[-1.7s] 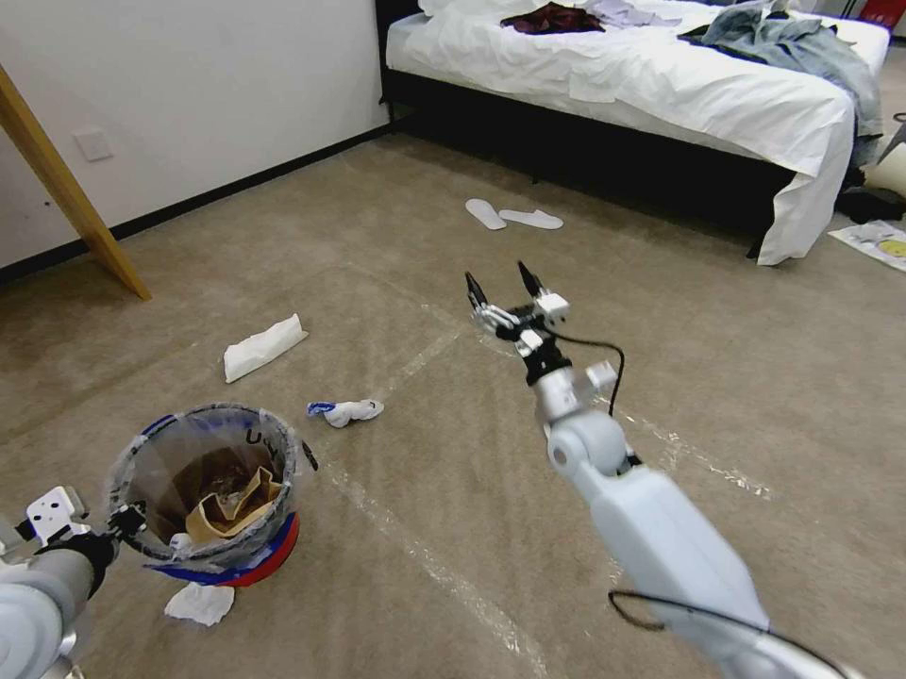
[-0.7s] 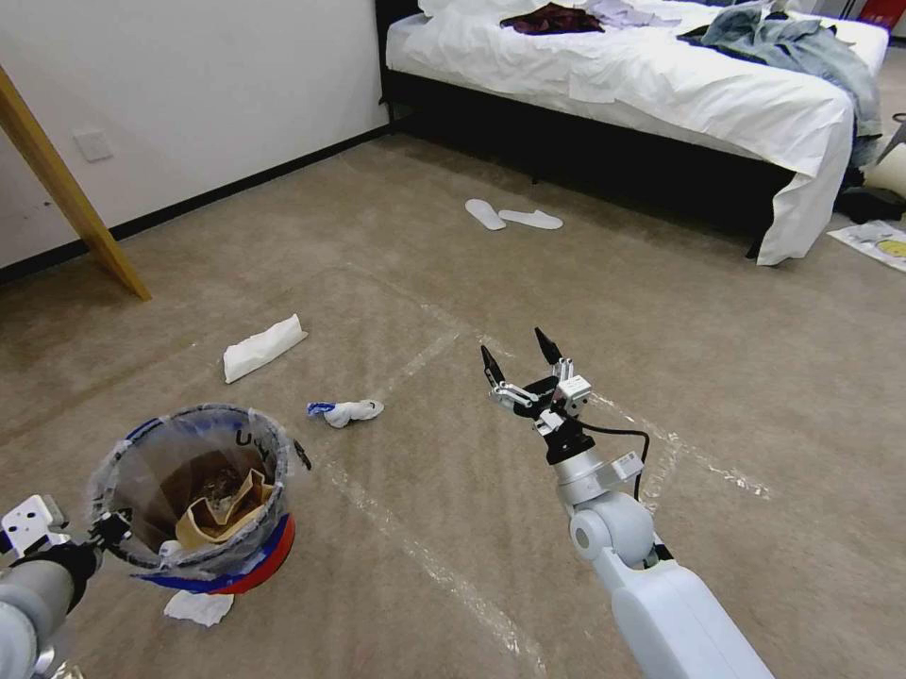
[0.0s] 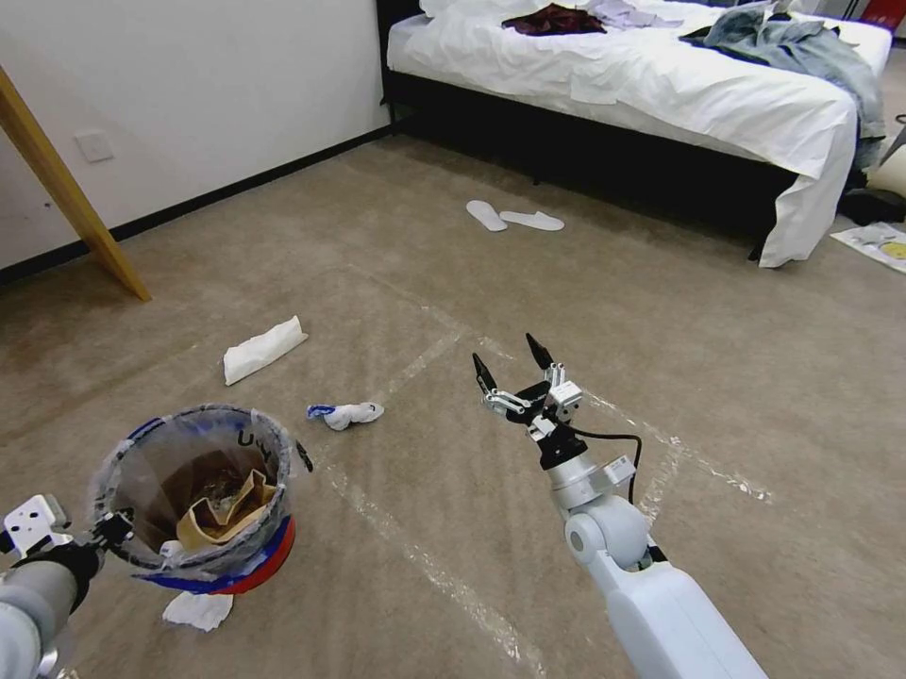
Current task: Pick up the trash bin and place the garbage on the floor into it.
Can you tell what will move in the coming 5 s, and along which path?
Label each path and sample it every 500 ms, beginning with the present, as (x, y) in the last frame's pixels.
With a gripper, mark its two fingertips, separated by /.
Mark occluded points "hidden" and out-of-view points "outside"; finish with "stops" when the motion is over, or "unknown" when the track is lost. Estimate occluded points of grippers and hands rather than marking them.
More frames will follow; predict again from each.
red trash bin with plastic liner: (194, 498) (190, 498) (186, 498) (182, 498) (179, 499) (177, 499) (169, 496) (157, 486) (157, 471) (134, 465) (124, 465)
crumpled white and blue plastic bag: (345, 414) (343, 430) (341, 445) (336, 471) (330, 505) (326, 542) (321, 553) stops
robot's left gripper: (129, 513)/(130, 513) (130, 511)/(131, 511) (123, 511)/(124, 511) (104, 514)/(105, 513) (103, 514)/(104, 513) (110, 512)/(111, 511) (100, 508)/(100, 508) (87, 482)/(88, 482) (88, 474)/(89, 474) (56, 468)/(57, 467) (51, 467)/(51, 466)
robot's right gripper: (530, 337)/(477, 356) (525, 338)/(473, 358) (523, 340)/(471, 361) (526, 340)/(474, 361) (522, 342)/(470, 364) (517, 346)/(465, 368) (507, 351)/(460, 383) (474, 369)/(454, 422) (444, 399)/(451, 454) (373, 447)/(396, 502) (331, 480)/(356, 535)

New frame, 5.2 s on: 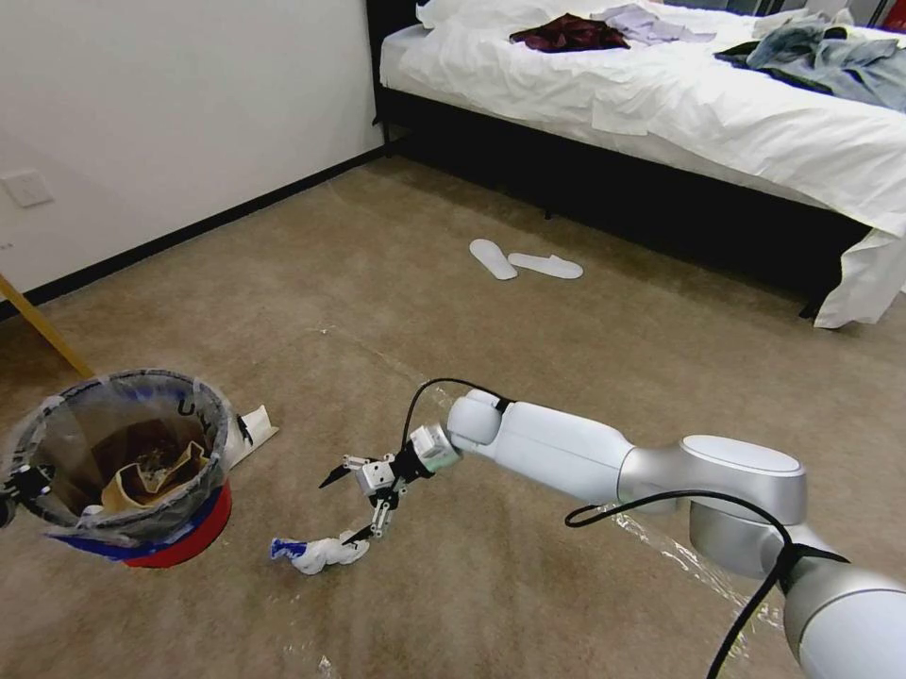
red trash bin with plastic liner: (123, 467) (126, 465) (130, 463) (134, 462) (136, 461) (137, 460) (138, 460) (143, 461) (147, 461) stops
robot's left gripper: (49, 470)/(50, 470) (54, 469)/(55, 469) (60, 470)/(60, 470) (63, 469)/(64, 469) (64, 468)/(65, 467) (67, 467)/(67, 467) (66, 469)/(67, 469) (75, 466)/(75, 465) stops
robot's right gripper: (325, 485)/(347, 541) (313, 499)/(329, 557) (325, 509)/(342, 564) (337, 507)/(355, 559) (327, 510)/(344, 563) (320, 522)/(337, 575) (328, 528)/(343, 581) (338, 521)/(349, 574) (332, 521)/(342, 575) (336, 525)/(345, 579) (342, 530)/(349, 585)

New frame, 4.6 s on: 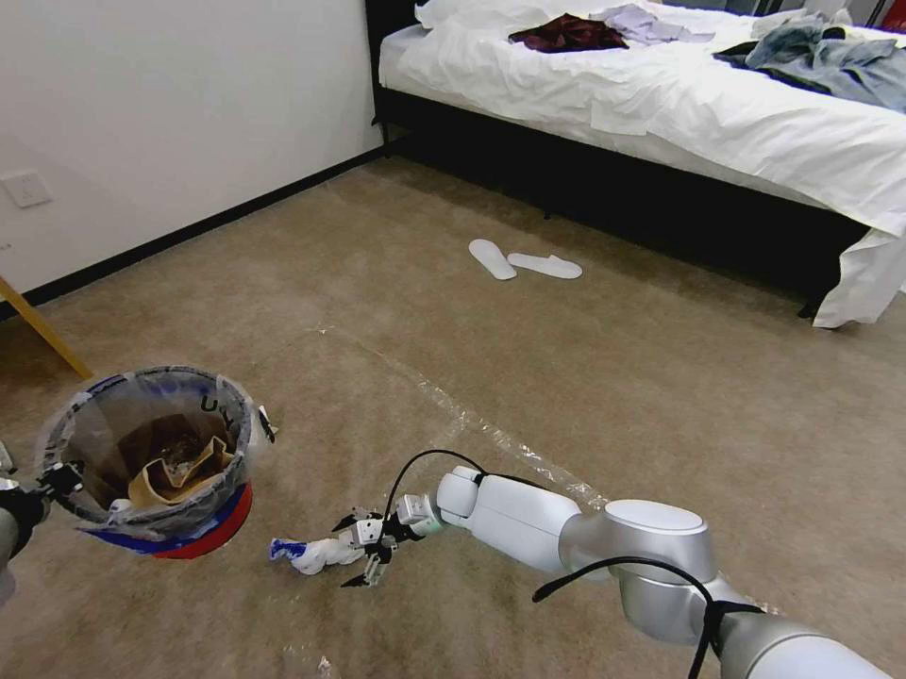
red trash bin with plastic liner: (149, 460) (152, 461) (156, 463) (160, 464) (162, 464) (164, 464) (165, 462) (167, 462) (171, 463) stops
robot's left gripper: (79, 465)/(80, 465) (81, 466)/(82, 466) (84, 470)/(85, 470) (89, 470)/(90, 470) (92, 470)/(92, 469) (95, 470)/(95, 469) (96, 468)/(97, 467) (99, 467)/(100, 467) stops
robot's right gripper: (337, 528)/(345, 583) (343, 530)/(350, 584) (336, 523)/(341, 577) (358, 517)/(361, 569) (362, 520)/(364, 573) (356, 515)/(357, 567) (340, 505)/(340, 558) (336, 514)/(336, 568) (334, 516)/(332, 570) (333, 521)/(330, 571) (330, 540)/(329, 560)

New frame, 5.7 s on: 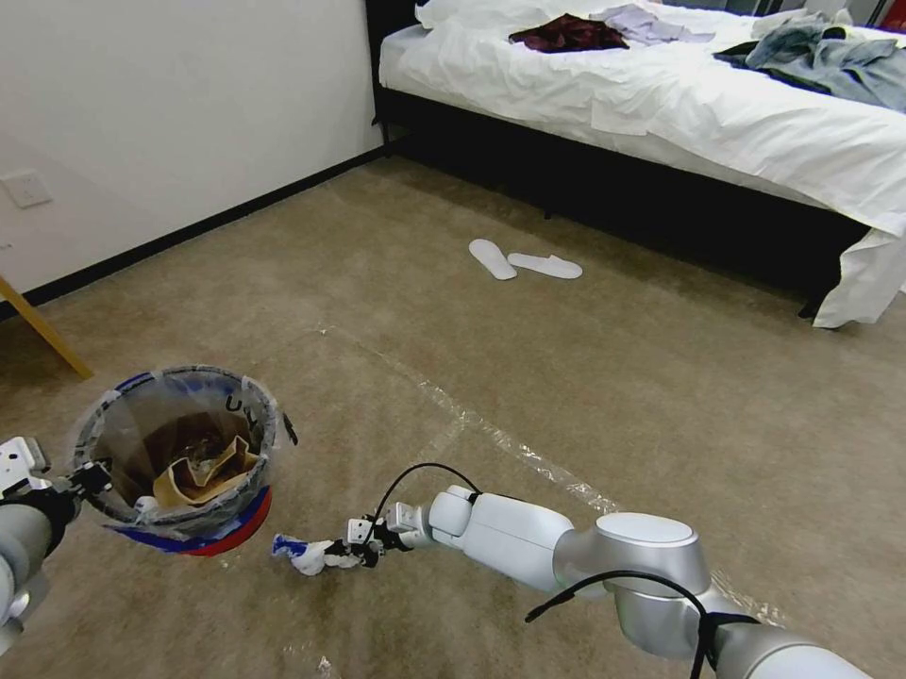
red trash bin with plastic liner: (177, 458) (179, 458) (181, 460) (184, 463) (186, 465) (188, 468) (192, 468) (196, 473) (197, 471) stops
crumpled white and blue plastic bag: (319, 555) (308, 539) (281, 472) (272, 425) (282, 414) (292, 403) (313, 373) (343, 312) (316, 282) (274, 262) (237, 257)
robot's left gripper: (107, 463)/(108, 462) (110, 462)/(111, 462) (110, 461)/(111, 461) (115, 470)/(116, 470) (115, 469)/(115, 469) (119, 468)/(120, 467) (125, 470)/(126, 470) (129, 472)/(130, 472) stops
robot's right gripper: (329, 550)/(329, 550) (318, 531)/(318, 531) (285, 446)/(285, 446) (250, 375)/(249, 375) (276, 390)/(276, 390) (300, 387)/(300, 387) (325, 356)/(325, 357) (358, 295)/(358, 296) (354, 211)/(354, 211) (333, 187)/(332, 187) (305, 192)/(305, 192)

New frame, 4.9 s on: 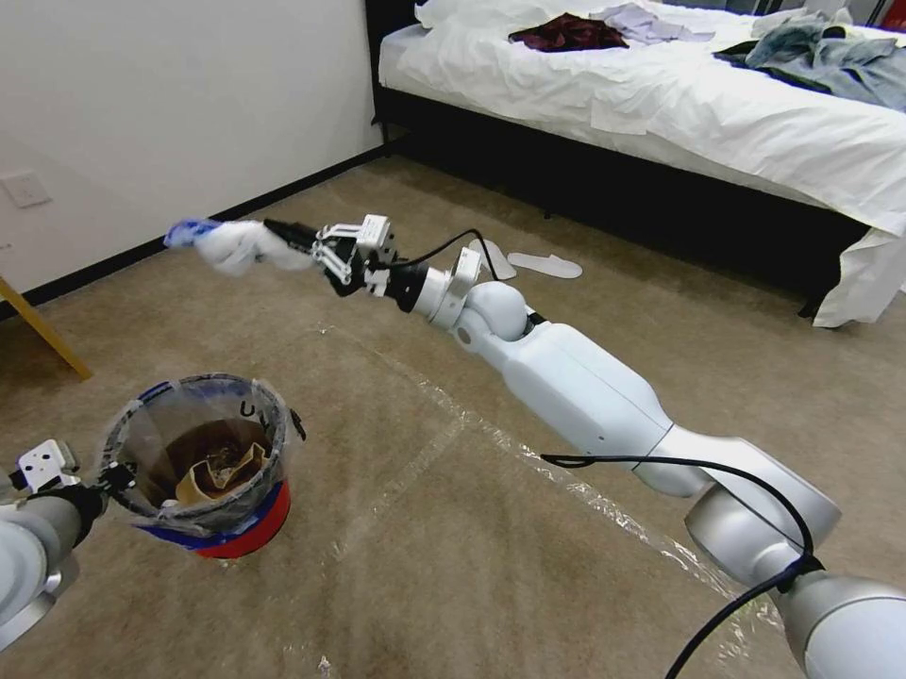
crumpled white and blue plastic bag: (241, 246) (223, 303) (206, 359) (196, 405) (211, 420) (226, 435) (234, 445) (233, 449) (231, 454) (229, 460) (225, 468)
robot's left gripper: (132, 473)/(133, 472) (133, 464)/(134, 464) (136, 463)/(137, 462) (139, 460)/(140, 459) (142, 461)/(142, 460) (146, 458)/(146, 458) (147, 460)/(147, 459) (142, 464)/(143, 463) (132, 470)/(132, 470) (129, 480)/(129, 480) (120, 489)/(121, 488)
robot's right gripper: (314, 186)/(314, 186) (256, 250)/(256, 250) (231, 319)/(231, 320) (220, 385)/(220, 385) (215, 412)/(215, 412) (214, 413)/(212, 426) (225, 387)/(215, 440) (232, 290)/(201, 359) (419, 208)/(364, 229) (569, 248)/(513, 260) (633, 312)/(573, 321)

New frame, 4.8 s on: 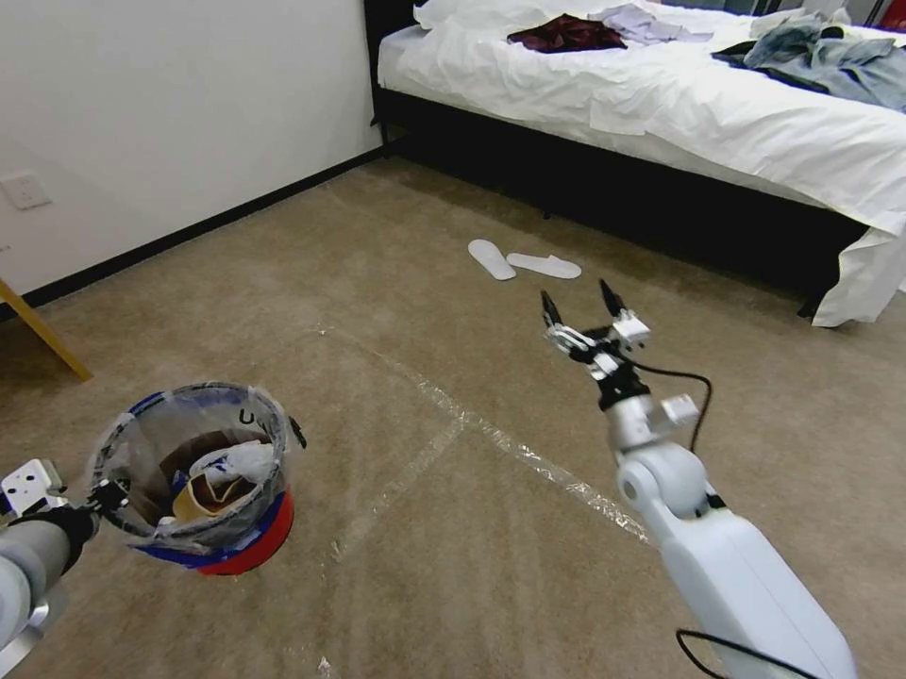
red trash bin with plastic liner: (193, 477) (193, 486) (198, 495) stops
crumpled white and blue plastic bag: (228, 464) (229, 473) (236, 482) stops
robot's left gripper: (124, 486)/(125, 486) (122, 495)/(123, 494) (133, 506)/(134, 505) stops
robot's right gripper: (617, 292)/(558, 302) (646, 348)/(585, 357) (641, 370)/(581, 376) (632, 380)/(572, 388) (621, 379)/(563, 389) (615, 378)/(558, 390) (614, 379)/(557, 392) (612, 377)/(554, 390) (610, 380)/(553, 394) (605, 380)/(548, 395) (603, 380)/(546, 396)

